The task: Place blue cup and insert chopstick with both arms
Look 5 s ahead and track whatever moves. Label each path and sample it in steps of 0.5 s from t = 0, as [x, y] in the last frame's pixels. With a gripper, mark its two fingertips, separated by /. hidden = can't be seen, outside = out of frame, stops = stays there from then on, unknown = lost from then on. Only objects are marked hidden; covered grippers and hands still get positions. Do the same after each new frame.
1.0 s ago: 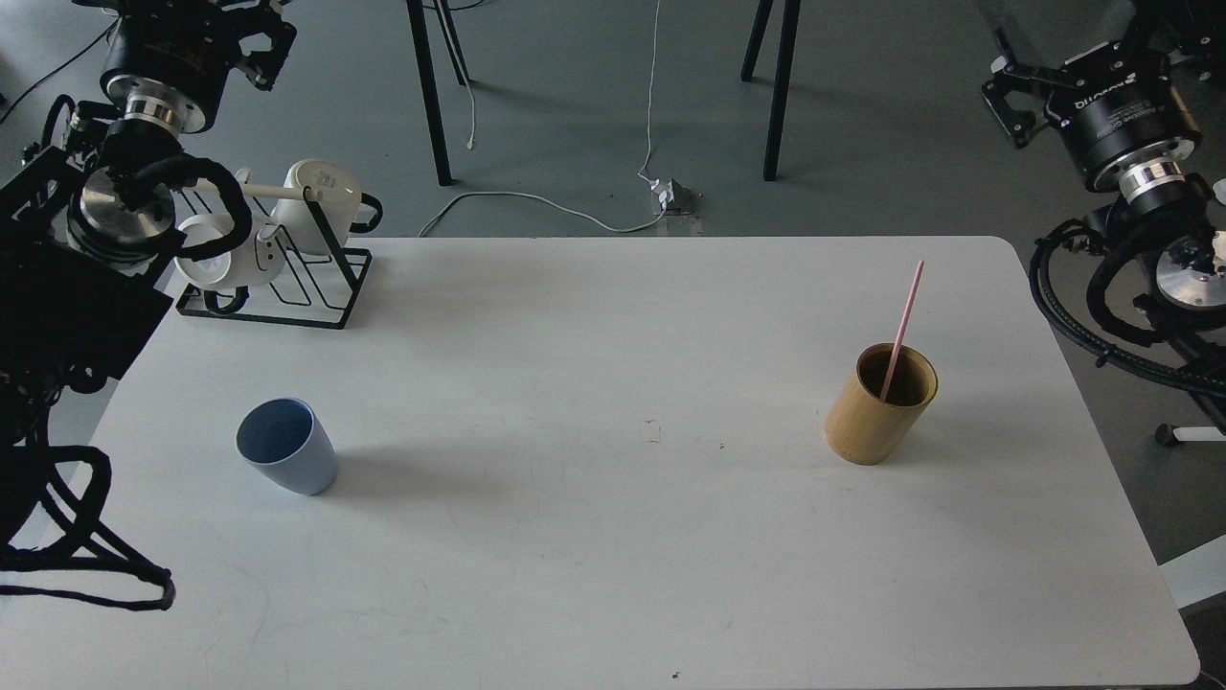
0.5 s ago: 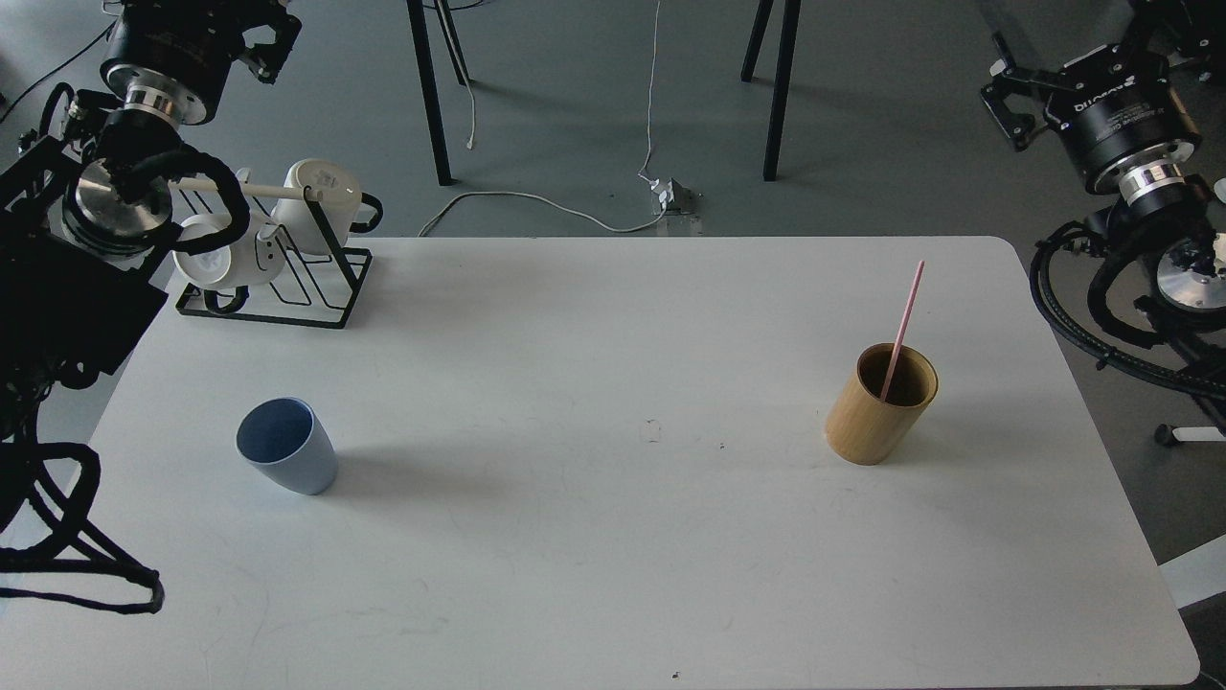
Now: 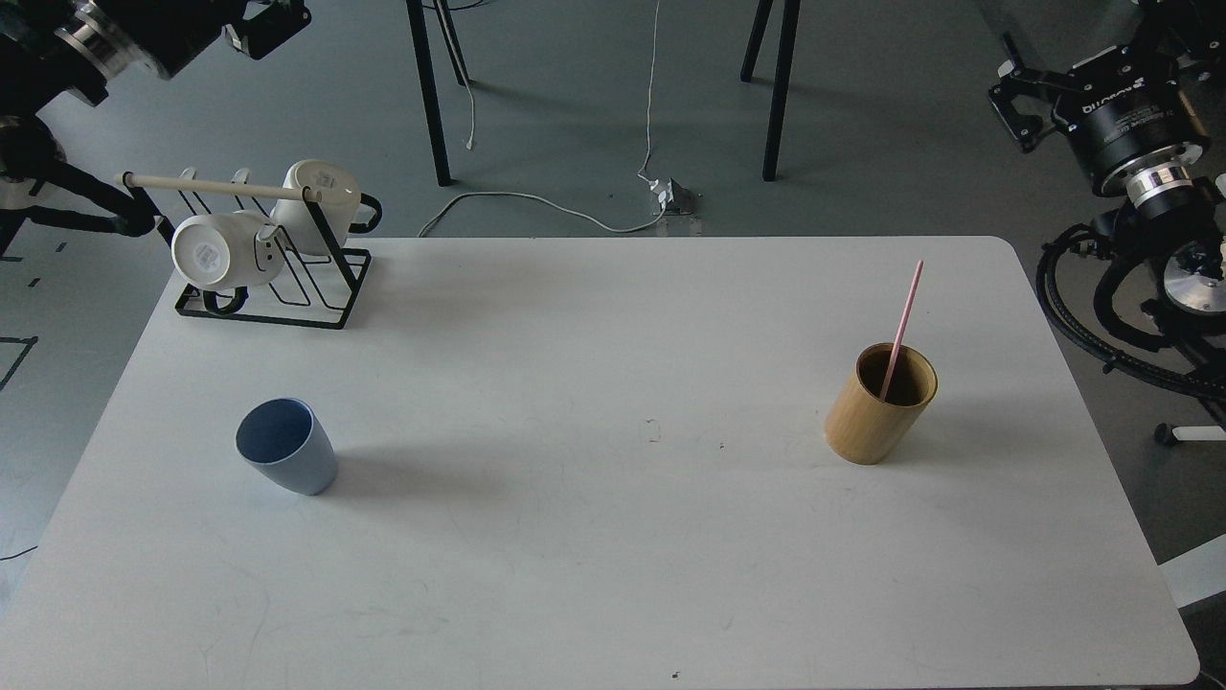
blue cup: [287, 447] [287, 447] [287, 447] [287, 447] [394, 353] [561, 416] [630, 465] stops
robot's left gripper: outside [342, 202]/[286, 195] [276, 400]/[232, 378] [260, 417]/[257, 415] [311, 331]/[311, 331] [617, 333]/[617, 332] [623, 423]/[623, 421] [625, 418]/[618, 398] [677, 148]/[629, 144] outside outside
robot's right gripper: outside/[1011, 35] outside/[994, 51] [1113, 9]/[1003, 68] [1122, 8]/[1012, 68] [1134, 6]/[1021, 66] outside/[1082, 32] outside/[1085, 28] outside/[1082, 26] outside/[1136, 36] [1045, 106]/[1067, 158] [906, 297]/[960, 289]

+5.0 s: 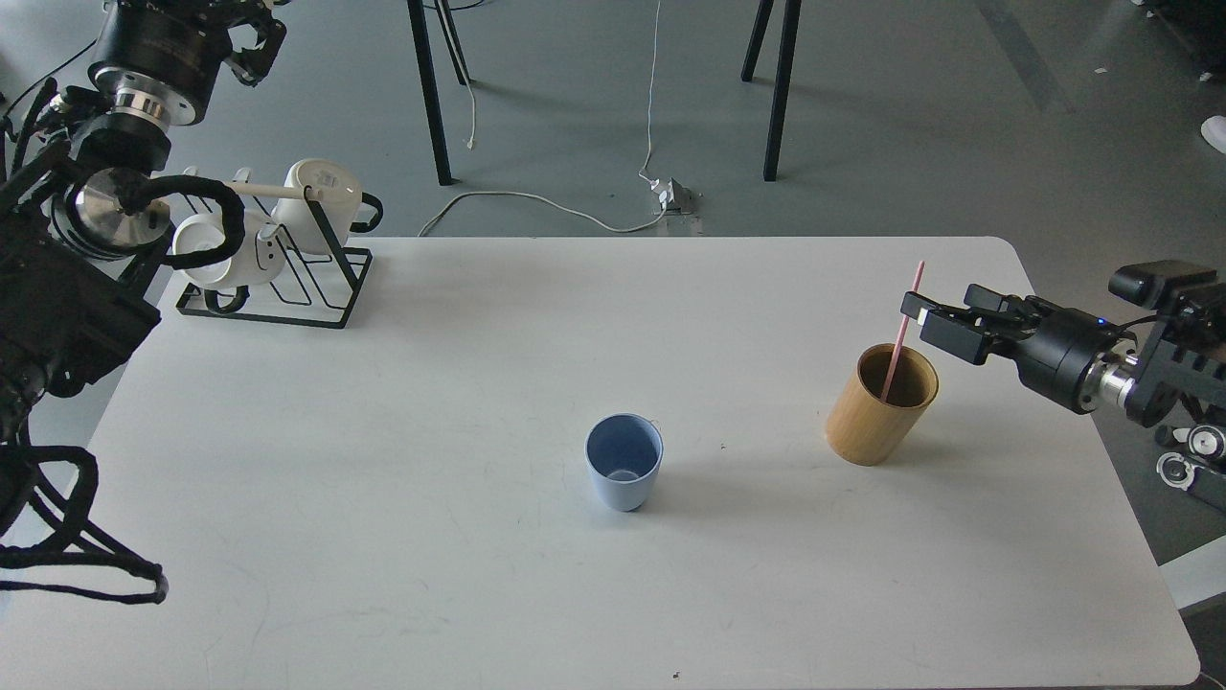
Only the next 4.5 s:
pink chopstick: [896, 355] [896, 355] [917, 340] [933, 190] [786, 166] [674, 302] [634, 367] [625, 404] stops
robot's left gripper: outside outside/[268, 20] outside/[263, 20] outside/[250, 11] outside/[244, 6] outside/[244, 11] outside/[244, 12] outside/[243, 8] outside/[235, 7] outside/[268, 13]
robot's right gripper: [911, 295]/[967, 286] [888, 323]/[904, 321] [899, 327]/[900, 327] [956, 171]/[957, 171] [695, 148]/[696, 148] [618, 290]/[618, 290] [622, 341]/[630, 337] [610, 357]/[644, 342] [764, 2]/[781, 63] outside

